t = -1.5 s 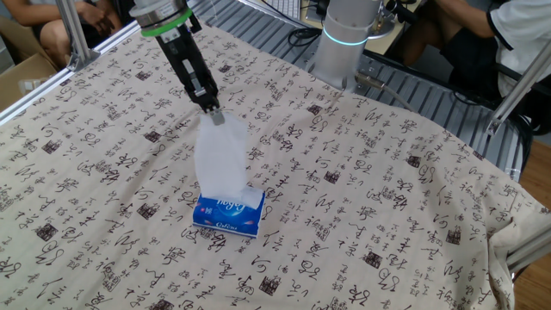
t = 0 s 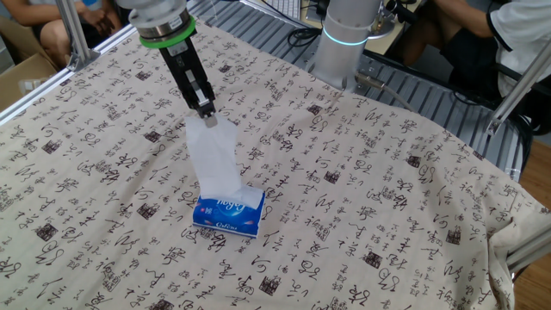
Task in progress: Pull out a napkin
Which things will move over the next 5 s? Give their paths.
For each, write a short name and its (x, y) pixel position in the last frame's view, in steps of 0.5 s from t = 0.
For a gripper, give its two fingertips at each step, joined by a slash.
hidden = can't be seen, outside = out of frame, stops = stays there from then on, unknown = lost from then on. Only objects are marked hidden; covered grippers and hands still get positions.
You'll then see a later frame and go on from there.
white napkin: (214, 156) (213, 156) (212, 156) (212, 157) (212, 157) (212, 157) (207, 147) (194, 139) (180, 132) (168, 128) (166, 128)
gripper: (213, 125)/(213, 125) (213, 124)/(213, 124) (213, 124)/(213, 124) (212, 124)/(212, 124) (212, 124)/(212, 124) (210, 121)/(210, 121) (208, 109)/(208, 109) (199, 103)/(199, 103) (181, 99)/(181, 99) (167, 99)/(167, 99) (155, 104)/(155, 104)

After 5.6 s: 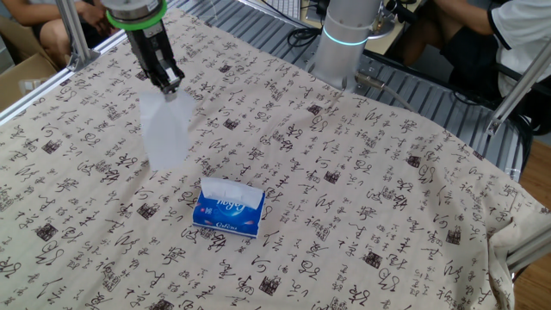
white napkin: (166, 128) (161, 146) (156, 163) (156, 167) (157, 167) (158, 167) (159, 166) stops
gripper: (154, 105)/(154, 105) (154, 123)/(154, 123) (155, 136)/(155, 136) (158, 151)/(158, 151) (158, 153)/(158, 153) (165, 153)/(165, 153) (173, 153)/(173, 153) (175, 155)/(173, 154) (178, 159)/(170, 149) (181, 166)/(164, 145) (176, 155)/(161, 137)

